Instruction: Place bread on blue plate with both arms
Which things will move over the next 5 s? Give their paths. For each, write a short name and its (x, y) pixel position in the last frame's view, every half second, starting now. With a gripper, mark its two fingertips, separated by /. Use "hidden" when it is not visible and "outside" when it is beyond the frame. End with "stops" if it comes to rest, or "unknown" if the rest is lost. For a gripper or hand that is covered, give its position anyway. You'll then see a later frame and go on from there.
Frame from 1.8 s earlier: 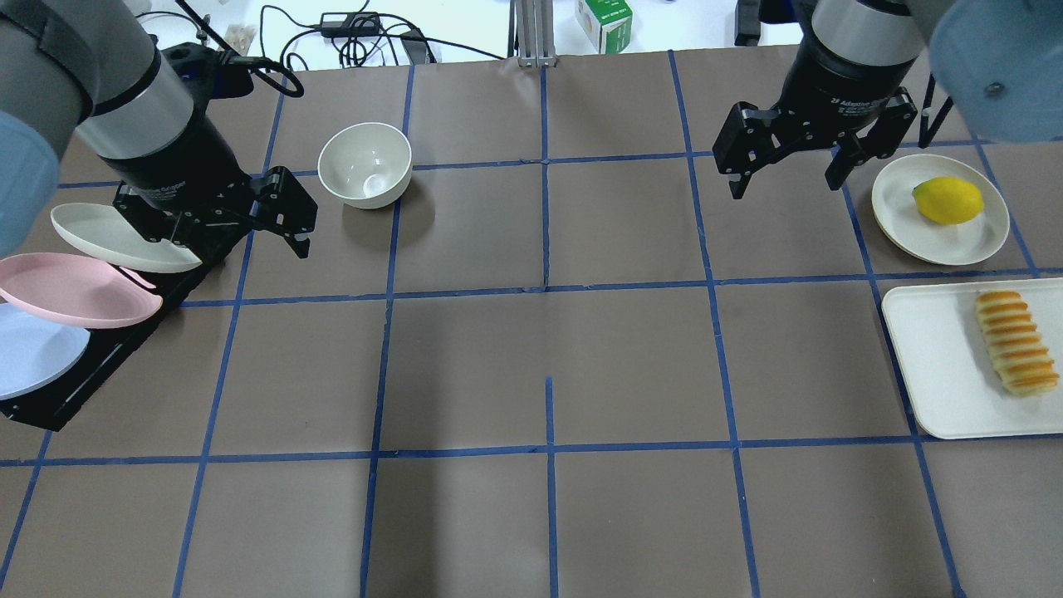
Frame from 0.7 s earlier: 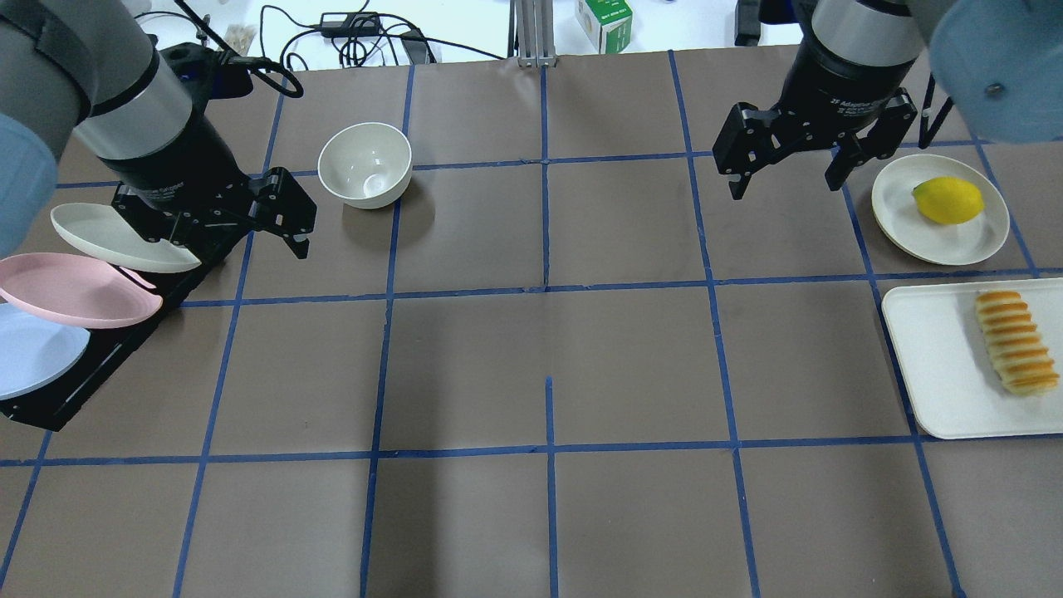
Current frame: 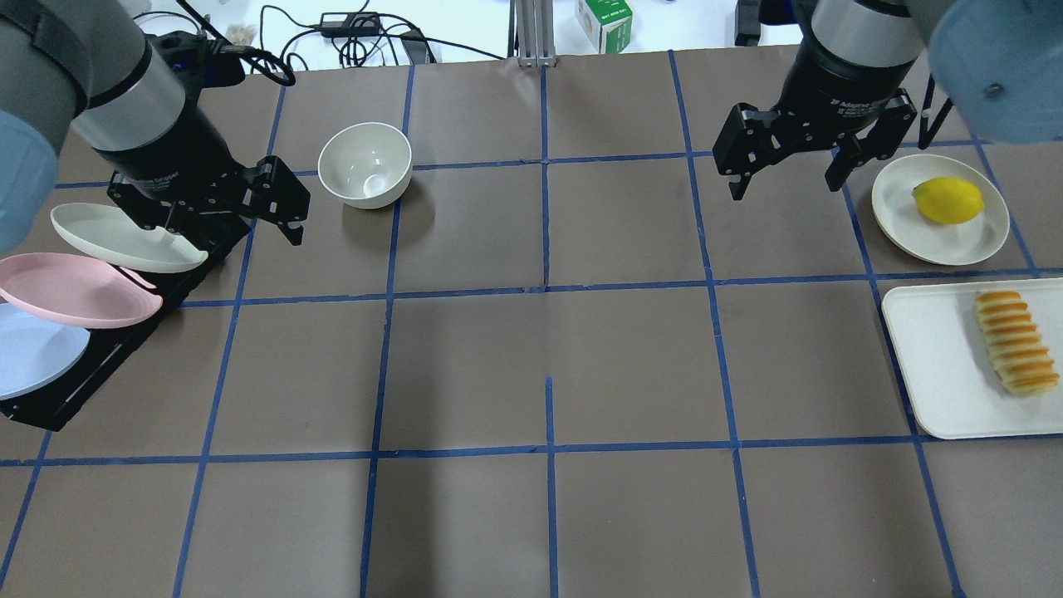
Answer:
robot's left gripper: (213, 242)/(297, 237) (169, 237)/(255, 226) (107, 225)/(195, 206) outside/(71, 209) outside outside outside outside outside outside outside

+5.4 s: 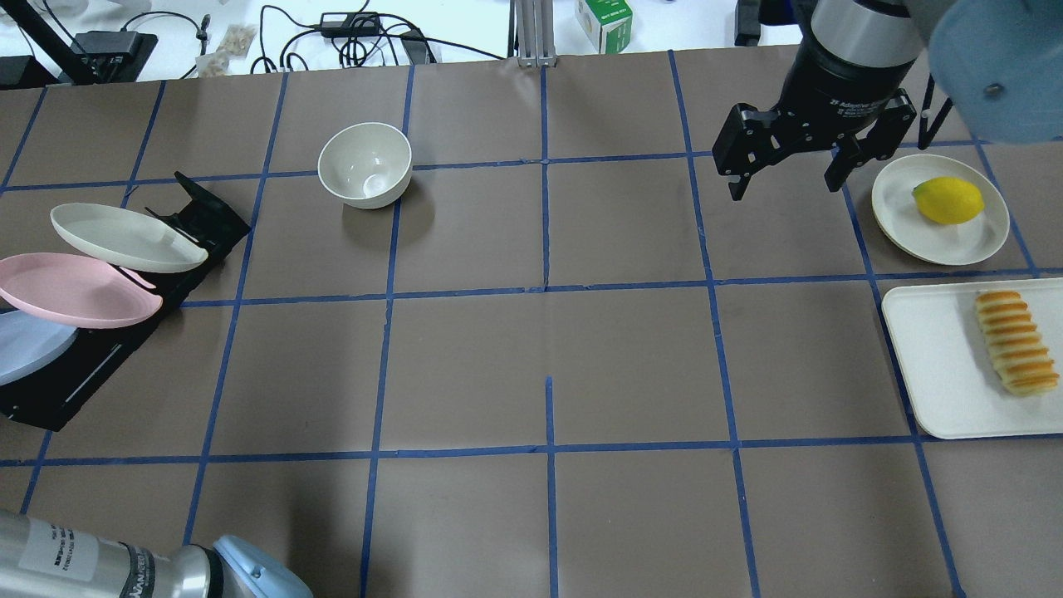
blue plate: (5, 342) (8, 339) (10, 335) hidden hidden hidden hidden (137, 171) (363, 157) (501, 202) (540, 250)
robot's left gripper: outside outside outside outside outside outside outside (64, 163)/(64, 163) (309, 145)/(309, 145) (445, 206)/(445, 206) (486, 245)/(486, 245)
robot's right gripper: (737, 192)/(826, 185) (737, 192)/(826, 184) (737, 192)/(826, 184) (737, 192)/(826, 185) (737, 192)/(826, 185) (737, 192)/(826, 185) (737, 193)/(826, 186) (737, 193)/(826, 186) (738, 193)/(827, 186) (762, 192)/(849, 182) (891, 227)/(966, 214)

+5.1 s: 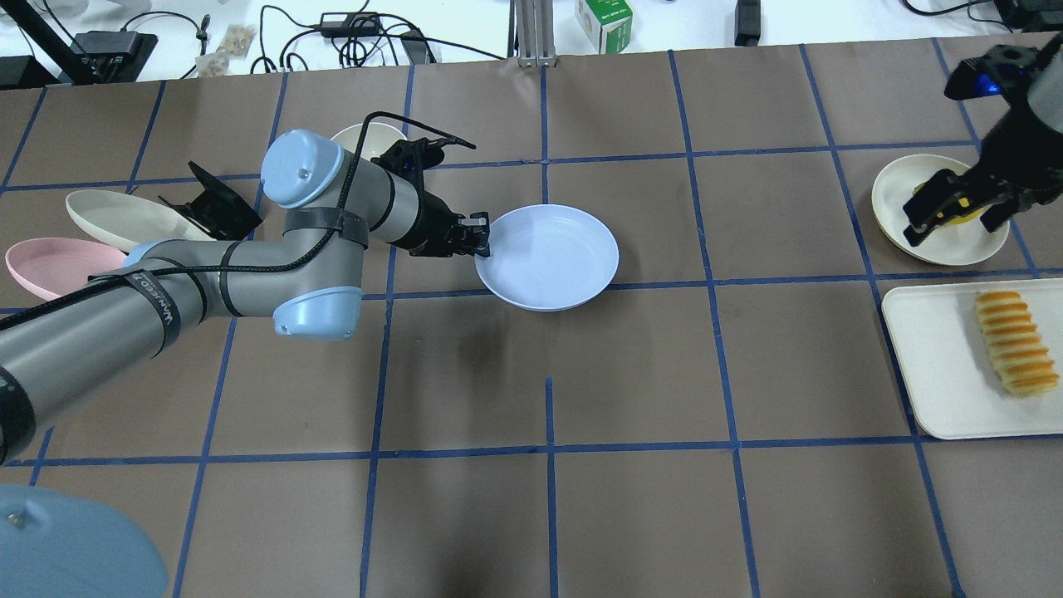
blue plate: (546, 257) (558, 276) (562, 286) stops
ridged bread loaf: (1017, 342) (1017, 342) (1017, 342) (1018, 343) (1023, 343) (1034, 334) (922, 307) (811, 279) (717, 272) (636, 281) (563, 291)
robot's left gripper: (489, 249)/(489, 249) (504, 268)/(504, 268) (500, 267)/(507, 265) (448, 245)/(499, 236) (380, 216)/(441, 209) (281, 186)/(356, 180) (229, 201)/(313, 193) (214, 227)/(300, 225) (196, 228)/(281, 227) stops
robot's right gripper: (910, 236)/(983, 224) (975, 288)/(1042, 277) (989, 312)/(1050, 302) (982, 325)/(1040, 315) (986, 338)/(1032, 330) (1019, 329)/(1032, 327) (993, 289)/(1007, 288) (829, 249)/(841, 248) (644, 248)/(656, 247) (559, 255)/(570, 255) (554, 271)/(573, 271)

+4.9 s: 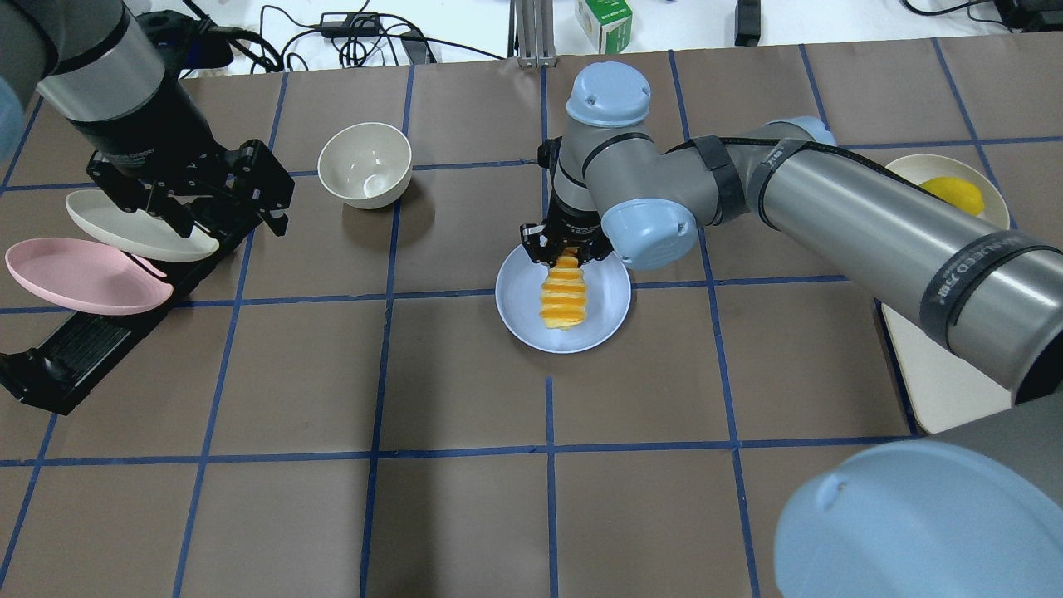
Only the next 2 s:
robot's right gripper: (556, 268)/(571, 268) (546, 243)/(605, 244) (615, 171)/(684, 172) (693, 152)/(778, 145) (719, 179)/(804, 166)

